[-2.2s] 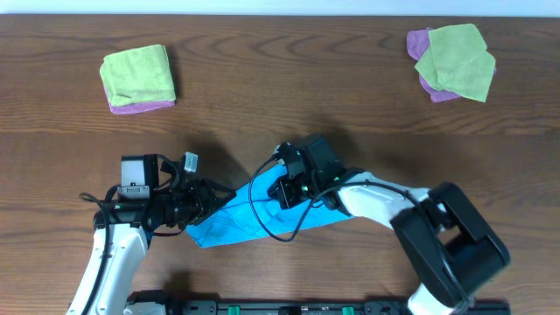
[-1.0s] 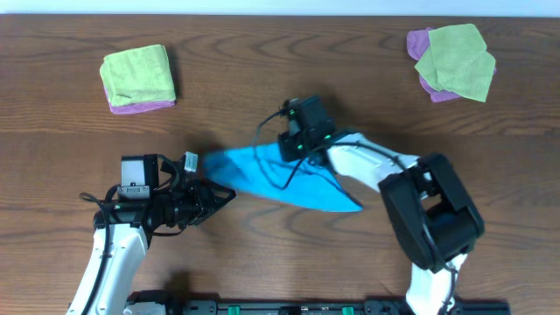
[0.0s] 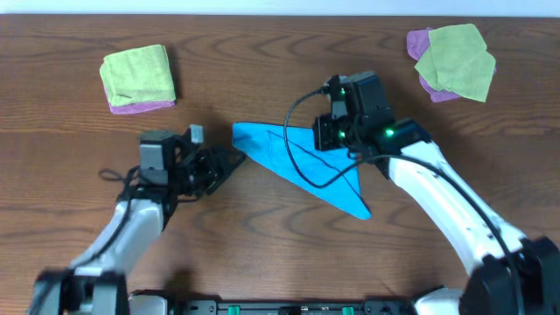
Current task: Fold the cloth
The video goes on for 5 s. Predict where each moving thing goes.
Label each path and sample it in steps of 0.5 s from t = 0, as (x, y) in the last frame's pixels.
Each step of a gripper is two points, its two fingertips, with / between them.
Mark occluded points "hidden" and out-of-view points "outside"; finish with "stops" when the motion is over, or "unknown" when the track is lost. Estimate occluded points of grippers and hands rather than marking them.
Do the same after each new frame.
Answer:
blue cloth: (312, 161) (312, 161) (312, 161) (312, 161) (313, 162) (313, 162) (312, 161) (311, 160) (305, 166) (296, 176) (294, 179)
robot's left gripper: (234, 168)/(246, 155) (262, 165)/(273, 153) (267, 160)/(278, 149) (266, 154)/(278, 144) (281, 147)/(292, 138) (284, 157)/(295, 148) (292, 157)/(293, 156) (279, 151)/(280, 151) (269, 187)/(269, 187) (243, 214)/(244, 214) (236, 214)/(237, 214)
robot's right gripper: (314, 130)/(314, 130) (305, 159)/(305, 159) (303, 160)/(303, 160) (304, 160)/(304, 160) (304, 161)/(304, 161) (307, 167)/(307, 167) (315, 176)/(315, 176) (337, 198)/(337, 198) (354, 218)/(354, 218) (354, 231)/(359, 232) (348, 229)/(365, 236)

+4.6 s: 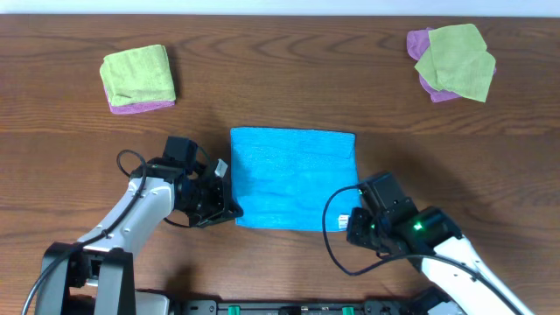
blue cloth: (294, 179) (293, 179) (293, 179) (292, 179) (292, 178) (292, 177) (290, 149) (285, 103) (283, 70) (283, 61) (284, 58)
robot's left gripper: (241, 214)/(241, 214) (236, 215)/(237, 215) (236, 215)/(236, 215) (235, 215)/(236, 214) (235, 215)/(236, 215) (238, 209)/(239, 209) (233, 146)/(233, 145) (226, 77)/(226, 76) (225, 21)/(226, 21) (230, 39)/(231, 38) (228, 25)/(228, 25)
robot's right gripper: (349, 229)/(361, 232) (348, 228)/(365, 235) (339, 219)/(356, 227) (334, 209)/(348, 217) (328, 217)/(343, 228) (338, 227)/(338, 227) (339, 158)/(339, 158) (336, 87)/(336, 87) (348, 29)/(348, 29) (345, 37)/(345, 37) (345, 22)/(345, 22)

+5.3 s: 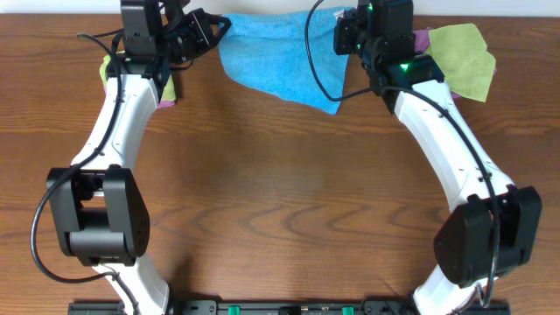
blue cloth: (285, 56) (285, 51) (285, 81) (283, 123) (289, 151) (288, 180) (284, 188) (284, 177) (284, 165) (284, 157) (284, 155)
robot's left gripper: (228, 23)/(228, 23) (233, 28)/(233, 27) (229, 83)/(230, 82) (229, 121)/(230, 121) (231, 169)/(231, 169) (234, 230)/(235, 230) (235, 236)/(235, 236) (233, 181)/(233, 181) (228, 154)/(229, 154) (233, 146)/(234, 145) (231, 141)/(231, 141)
robot's right gripper: (346, 14)/(346, 14) (346, 20)/(346, 20) (348, 72)/(348, 72) (342, 115)/(342, 115) (350, 158)/(350, 158) (340, 215)/(340, 215) (338, 214)/(338, 214) (338, 172)/(338, 172) (340, 144)/(340, 144) (335, 139)/(335, 139) (337, 131)/(337, 131)

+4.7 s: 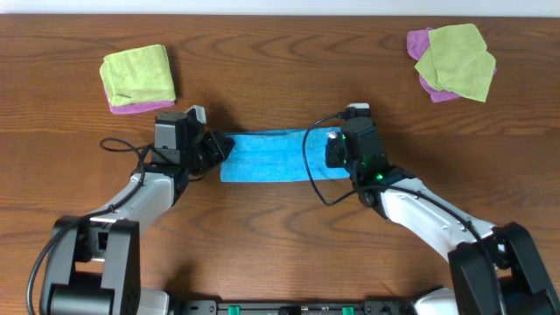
blue cloth: (284, 156) (283, 154) (282, 153) (282, 152) (282, 152) (282, 152) (281, 153) (280, 153) (277, 149) (270, 145) (257, 145)
robot's left gripper: (232, 142)/(232, 142) (230, 143)/(231, 142) (221, 144)/(245, 130) (212, 139)/(238, 126) (241, 136)/(241, 136) (245, 151)/(246, 151) (242, 154)/(243, 154) (242, 155)/(243, 154) (242, 155)/(243, 155) (244, 156)/(245, 156) (250, 157)/(251, 157)
robot's right gripper: (338, 135)/(338, 135) (336, 135)/(336, 135) (323, 139)/(349, 137) (327, 142)/(366, 144) (317, 150)/(352, 162) (315, 162)/(349, 178) (311, 161)/(342, 178) (310, 156)/(327, 165) (321, 151)/(321, 151) (296, 144)/(296, 144) (265, 135)/(265, 135)

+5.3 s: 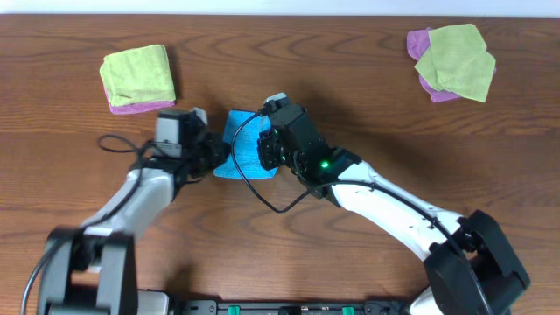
blue cloth: (248, 144) (248, 145) (245, 146) (242, 145) (242, 145) (242, 145) (242, 145) (245, 142) (251, 139) (237, 117) (196, 70)
robot's left gripper: (228, 148)/(228, 147) (202, 149)/(202, 148) (192, 147)/(192, 147) (188, 142)/(193, 139) (188, 161)/(212, 142) (206, 186)/(222, 161) (224, 183)/(236, 156) (238, 164)/(245, 150) (248, 156)/(248, 155) (239, 110)/(239, 109) (184, 22)/(184, 22)
robot's right gripper: (261, 135)/(261, 135) (249, 133)/(249, 133) (230, 154)/(231, 153) (206, 170)/(240, 148) (291, 157)/(337, 143) (356, 209)/(399, 205) (358, 210)/(399, 208) (355, 213)/(395, 210) (349, 223)/(388, 219) stops

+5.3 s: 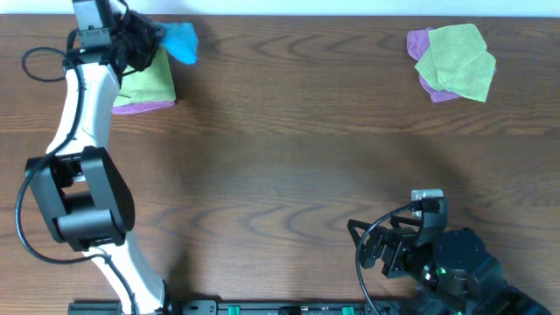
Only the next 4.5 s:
blue cloth: (172, 42) (157, 54) (149, 64) (142, 69) (140, 73) stops
robot's left gripper: (160, 33)/(160, 32) (149, 46)/(149, 45) (138, 66)/(138, 65) (130, 75)/(130, 74) (137, 93)/(138, 92) (134, 105)/(152, 76) (118, 98)/(144, 71) (131, 137)/(165, 120) (176, 191)/(207, 192) (197, 195)/(229, 208)
robot's right gripper: (350, 223)/(389, 220) (350, 222)/(389, 220) (351, 221)/(389, 220) (350, 220)/(388, 219) (350, 220)/(388, 219) (354, 216)/(394, 217) (365, 203)/(414, 192) (386, 225)/(436, 206) (399, 238)/(446, 224) (399, 246)/(446, 234)

